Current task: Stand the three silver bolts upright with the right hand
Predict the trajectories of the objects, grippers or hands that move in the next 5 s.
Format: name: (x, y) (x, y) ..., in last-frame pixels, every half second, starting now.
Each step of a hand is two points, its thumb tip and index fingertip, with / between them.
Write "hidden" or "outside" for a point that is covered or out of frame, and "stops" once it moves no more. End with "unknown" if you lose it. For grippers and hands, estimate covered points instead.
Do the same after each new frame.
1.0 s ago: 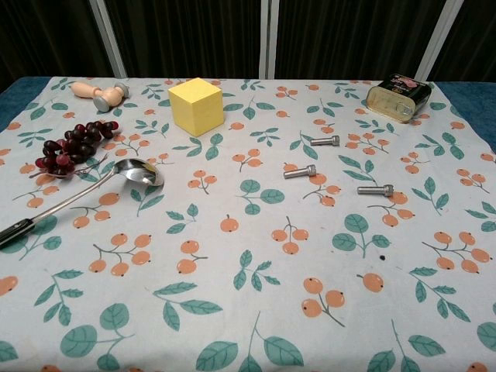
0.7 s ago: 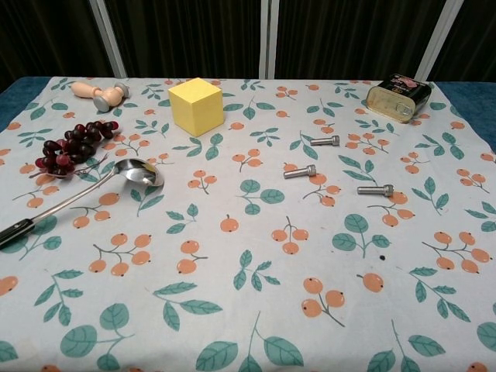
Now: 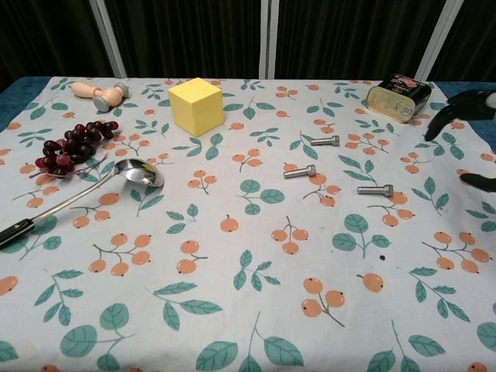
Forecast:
silver bolt: (377, 190) (377, 190) (377, 190) (377, 188) (360, 195) (353, 203) (350, 206) stops
silver bolt: (301, 172) (301, 172) (301, 172) (301, 172) (301, 172) (301, 172) (301, 172) (301, 172) (301, 172) (297, 170) (290, 171)
right robot hand: (462, 177)/(427, 139) (378, 195)/(360, 177) (367, 198)/(353, 184) (366, 197)/(357, 189) (364, 191)/(355, 184) (354, 199)/(347, 195) (344, 176)/(330, 164) (318, 163)/(297, 145) (301, 177)/(283, 163) (292, 178)/(281, 173) (286, 175)/(277, 172)

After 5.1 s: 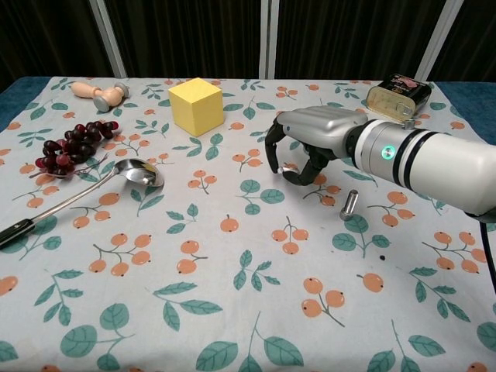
right robot hand: (285, 174)/(276, 171) (286, 168)/(277, 166) (285, 169)/(276, 167) (298, 159)/(286, 151) (336, 125)/(319, 105) (325, 140)/(313, 128) (318, 148)/(308, 139) (317, 146)/(310, 140) (324, 137)/(318, 130) (335, 134)/(329, 127) (338, 131)/(332, 125)

